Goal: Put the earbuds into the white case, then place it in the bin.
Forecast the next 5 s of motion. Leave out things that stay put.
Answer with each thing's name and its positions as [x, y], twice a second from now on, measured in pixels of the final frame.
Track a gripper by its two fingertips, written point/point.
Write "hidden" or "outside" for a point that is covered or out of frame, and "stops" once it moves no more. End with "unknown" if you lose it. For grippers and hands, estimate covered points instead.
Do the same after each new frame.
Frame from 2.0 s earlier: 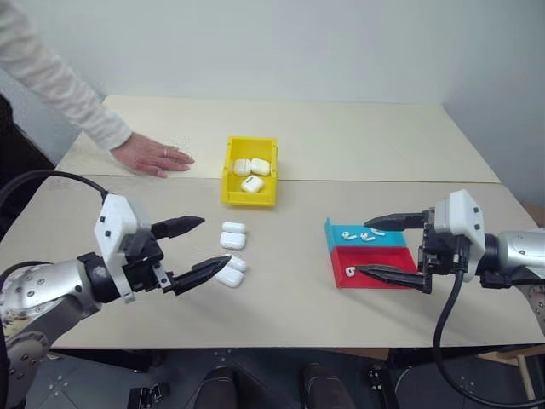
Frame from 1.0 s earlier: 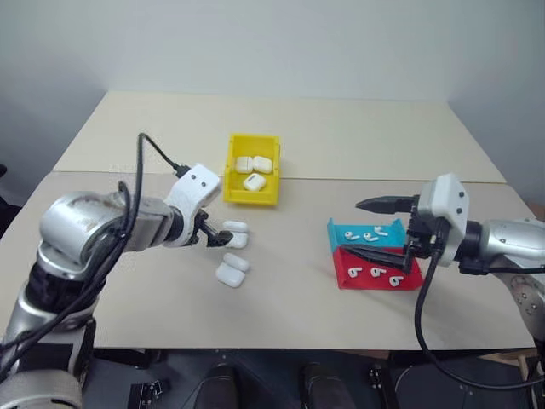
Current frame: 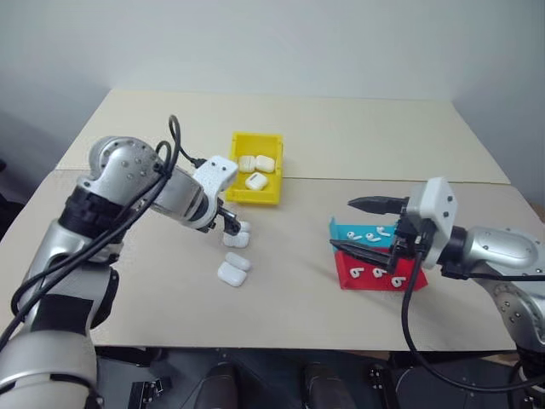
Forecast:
white earbud case: [235, 235] [235, 235] [238, 234] [238, 234] [238, 234] [227, 213] [236, 171] [259, 196] [265, 210] [265, 215] [264, 220]
left gripper: [222, 222]/[239, 230] [223, 232]/[244, 240] [228, 236]/[250, 241] [228, 236]/[249, 240] [228, 236]/[248, 240] [219, 215]/[238, 221] [227, 169]/[254, 185] [252, 187]/[274, 218] [259, 199]/[279, 232] [259, 204]/[279, 237] [258, 209]/[279, 242]
right gripper: [347, 204]/[329, 241] [343, 203]/[324, 239] [342, 204]/[323, 240] [342, 204]/[322, 241] [341, 205]/[321, 242] [342, 205]/[324, 243] [354, 211]/[341, 251] [370, 249]/[371, 291] [356, 256]/[359, 283] [355, 259]/[357, 280] [355, 262]/[356, 277]

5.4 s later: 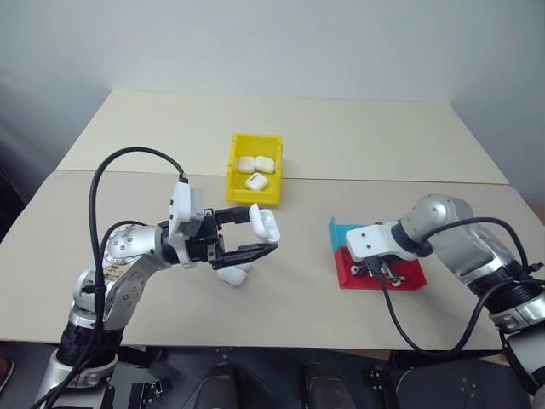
white earbud case: [264, 223] [271, 213] [284, 207] [289, 200] [292, 204] [294, 209] [298, 208] [301, 210] [303, 211] [306, 210] [309, 204]
white earbud: [358, 270] [359, 267] [355, 245] [341, 196] [336, 169] [331, 157] [319, 169] [308, 188] [307, 197] [311, 201] [314, 196]
left gripper: [258, 213]/[278, 245] [265, 203]/[286, 236] [278, 198]/[300, 233] [283, 191]/[304, 226] [286, 194]/[307, 230] [288, 199]/[309, 236] [293, 198]/[312, 235] [296, 200]/[315, 236] [298, 201]/[316, 238] [301, 200]/[319, 236] [303, 194]/[323, 231]
right gripper: [354, 265]/[355, 275] [356, 264]/[356, 273] [351, 241]/[348, 251] [337, 192]/[331, 204] [331, 166]/[324, 179] [327, 153]/[319, 167] [315, 164]/[308, 178] [306, 183]/[299, 196] [305, 184]/[299, 207] [318, 176]/[309, 209] [349, 214]/[347, 238]

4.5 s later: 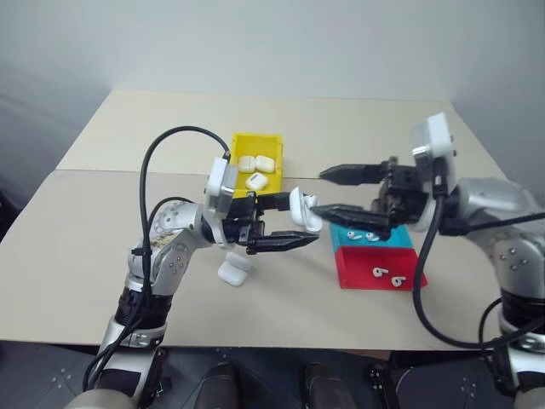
white earbud: [352, 236] [348, 233] [348, 233] [346, 233] [344, 221] [344, 197] [324, 199] [312, 201] [313, 205] stops
right gripper: [318, 176]/[309, 209] [349, 214]/[347, 238] [347, 224]/[348, 238] [344, 227]/[345, 237] [341, 216]/[340, 225] [340, 193]/[337, 203] [319, 194]/[316, 206] [307, 196]/[304, 207] [309, 199]/[307, 213] [310, 199]/[309, 223] [316, 191]/[316, 219]

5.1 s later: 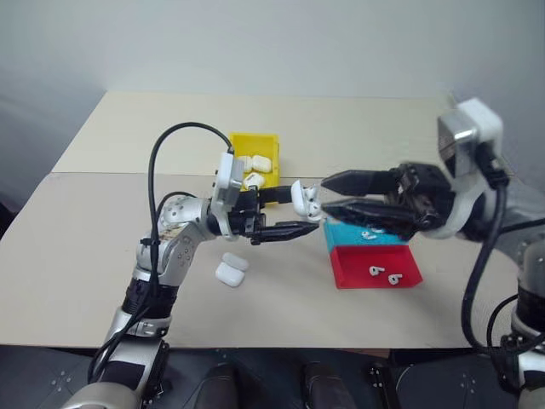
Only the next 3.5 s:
white earbud case: [307, 202] [313, 201] [312, 196] [307, 178] [297, 148] [275, 160] [253, 172] [244, 176]
left gripper: [301, 193]/[319, 226] [308, 192]/[325, 225] [306, 188]/[324, 219] [299, 170]/[321, 195] [287, 142]/[313, 158] [267, 146]/[294, 165] [247, 149]/[275, 172] [235, 167]/[261, 197]
right gripper: [320, 183]/[320, 207] [299, 170]/[298, 176] [285, 191]/[285, 197] [320, 190]/[319, 195] [345, 187]/[344, 191] [341, 193]/[340, 197] [336, 199]/[336, 202] [339, 214]/[338, 217]

